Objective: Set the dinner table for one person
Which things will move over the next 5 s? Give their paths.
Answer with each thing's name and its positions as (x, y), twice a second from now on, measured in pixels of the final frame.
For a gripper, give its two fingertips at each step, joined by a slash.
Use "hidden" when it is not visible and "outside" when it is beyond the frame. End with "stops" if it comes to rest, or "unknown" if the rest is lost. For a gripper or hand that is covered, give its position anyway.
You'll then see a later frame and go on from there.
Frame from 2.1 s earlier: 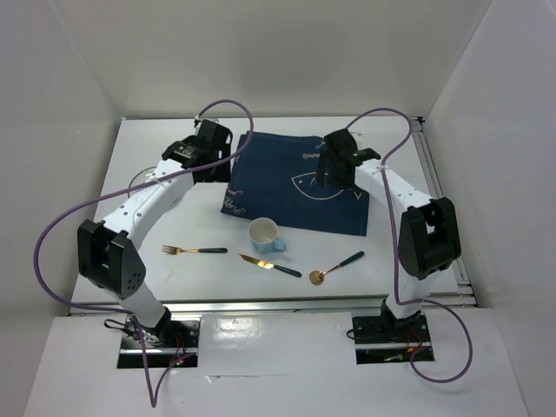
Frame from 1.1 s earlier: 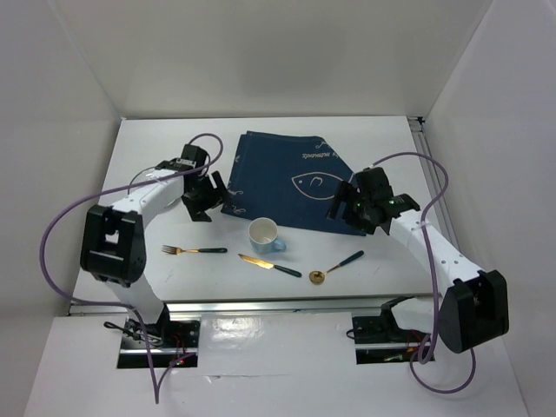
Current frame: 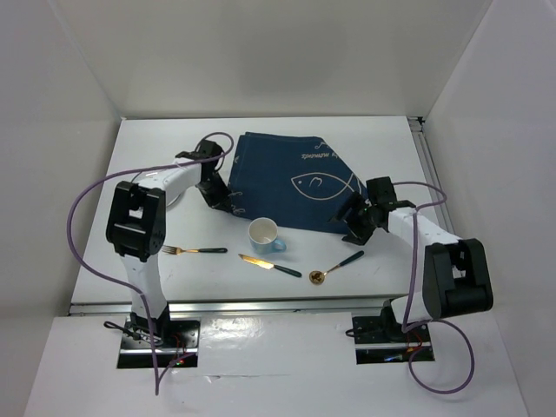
navy blue placemat: (291, 184) (289, 187) (286, 175) (283, 156) (280, 178) (279, 164) (278, 126) (278, 151) (273, 189) (273, 194) (273, 194)
robot's left gripper: (229, 210)/(229, 210) (224, 209)/(224, 209) (224, 208)/(224, 208) (223, 146)/(223, 146) (209, 188)/(209, 188) (211, 197)/(211, 197) (192, 106)/(192, 106) (184, 117)/(184, 117) (200, 136)/(211, 129) (204, 172)/(206, 171) (206, 216)/(206, 216)
robot's right gripper: (329, 222)/(343, 238) (331, 229)/(343, 246) (340, 230)/(343, 235) (347, 154)/(347, 154) (344, 191)/(344, 191) (343, 212)/(343, 212) (359, 93)/(359, 93) (364, 101)/(364, 101) (326, 126)/(337, 133) (333, 173)/(333, 173) (330, 207)/(330, 207)

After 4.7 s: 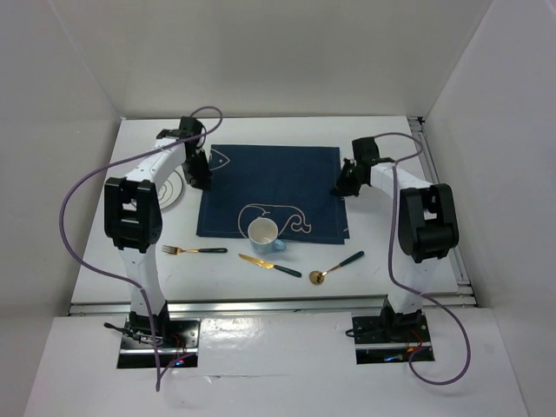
light blue mug: (265, 236) (265, 236) (265, 236) (265, 236) (265, 236) (265, 236) (279, 199) (301, 159) (328, 152) stops
robot's left gripper: (206, 190)/(208, 189) (206, 216)/(206, 216) (205, 218)/(206, 218) (192, 193)/(202, 190) (181, 184)/(193, 180) (180, 190)/(193, 185) (180, 190)/(193, 185) (180, 190)/(192, 185) (181, 190)/(193, 185) (168, 194)/(191, 183) (144, 226)/(158, 207)
robot's right gripper: (332, 193)/(332, 193) (332, 209)/(332, 209) (333, 202)/(333, 202) (283, 180)/(304, 180) (258, 226)/(278, 219) (270, 228)/(276, 226) (274, 211)/(276, 211) (320, 151)/(322, 151) (340, 148)/(341, 149) (325, 145)/(347, 151) (330, 132)/(356, 140)

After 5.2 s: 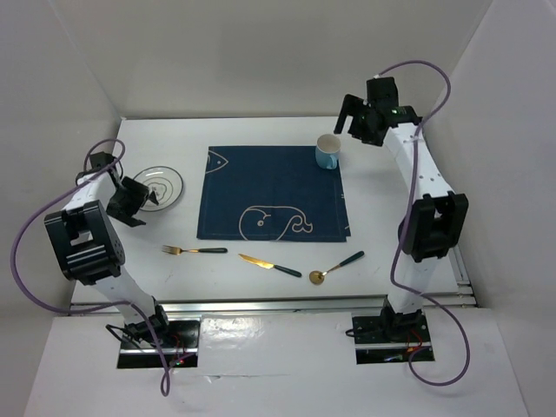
white patterned plate: (156, 189) (167, 183) (161, 173) (229, 169) (267, 188) stops
gold fork with dark handle: (195, 250) (195, 250) (195, 250) (195, 250) (195, 250) (195, 250) (195, 250) (195, 250) (196, 249) (199, 240) (208, 214)
robot's left gripper: (144, 223)/(156, 204) (153, 207)/(154, 206) (145, 187)/(145, 187) (203, 175)/(203, 175) (245, 191)/(245, 191) (243, 187)/(248, 184) (214, 190)/(230, 183) (190, 256)/(213, 239) (203, 259)/(218, 245) (207, 259)/(210, 256) (210, 223)/(215, 222)
robot's right gripper: (336, 132)/(362, 140) (352, 140)/(379, 150) (354, 148)/(381, 158) (354, 160)/(382, 170) (361, 165)/(389, 175) (358, 170)/(387, 180) (346, 173)/(375, 181) (336, 179)/(365, 186) (335, 180)/(363, 186) (335, 183)/(363, 189) (335, 188)/(364, 193)

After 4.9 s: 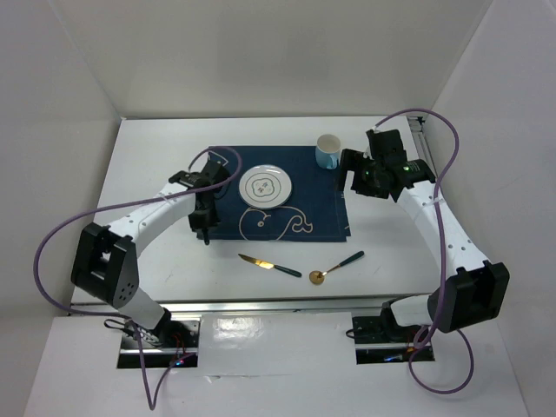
gold fork with dark handle: (203, 217) (225, 200) (224, 195) stops
gold knife with dark handle: (270, 265) (270, 265) (270, 265) (271, 262) (274, 255) (289, 229) (305, 220) (312, 207) stops
robot's left gripper: (202, 232)/(207, 231) (221, 213)/(226, 214) (220, 206)/(225, 206) (223, 204)/(227, 205) (218, 186)/(231, 186) (202, 170)/(216, 167) (205, 181)/(218, 179) stops
robot's right gripper: (335, 187)/(363, 192) (306, 230)/(332, 225) (282, 277)/(300, 265) (284, 277)/(298, 268) (285, 272)/(289, 269) (297, 233)/(302, 232) (314, 231)/(320, 231) (316, 221)/(321, 221) (308, 215)/(321, 216) (325, 212)/(344, 216) (318, 250)/(344, 258)

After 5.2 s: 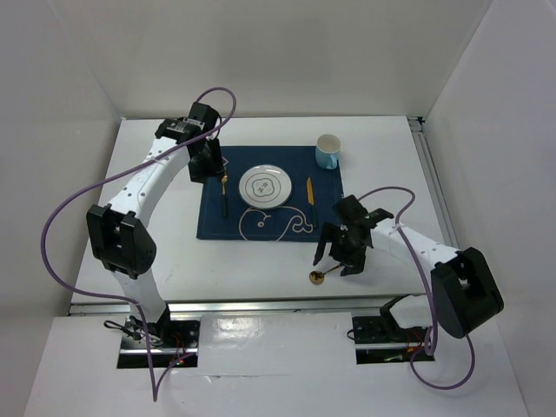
gold spoon with dark handle: (335, 268) (325, 258) (322, 250) (323, 250) (327, 252) (344, 247) (369, 231) (367, 219) (366, 217) (366, 209) (369, 202)
robot's right gripper: (315, 263)/(341, 273) (301, 254)/(326, 264) (307, 226)/(331, 232) (329, 227)/(346, 233) (337, 236)/(342, 238) (347, 228)/(352, 230) (383, 216)/(387, 219) (379, 200)/(393, 215) (355, 220)/(369, 234) (347, 193)/(360, 206) (367, 185)/(382, 199)

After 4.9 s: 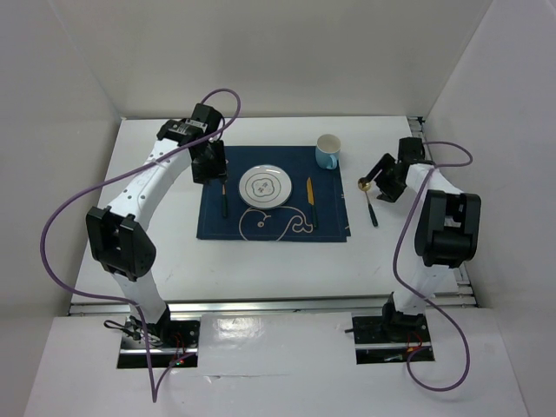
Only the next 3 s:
gold spoon with dark handle: (369, 202) (371, 203) (367, 204) (327, 197) (321, 203) stops
robot's left gripper: (210, 184)/(223, 182) (210, 183)/(223, 181) (211, 183)/(224, 181) (211, 184)/(224, 182) (209, 184)/(222, 183) (207, 181)/(220, 179) (197, 174)/(212, 171)
robot's right gripper: (364, 184)/(378, 197) (359, 202)/(377, 214) (370, 214)/(370, 214) (324, 209)/(327, 209) (314, 210)/(327, 212) (350, 175)/(377, 188) (387, 193)/(413, 211)

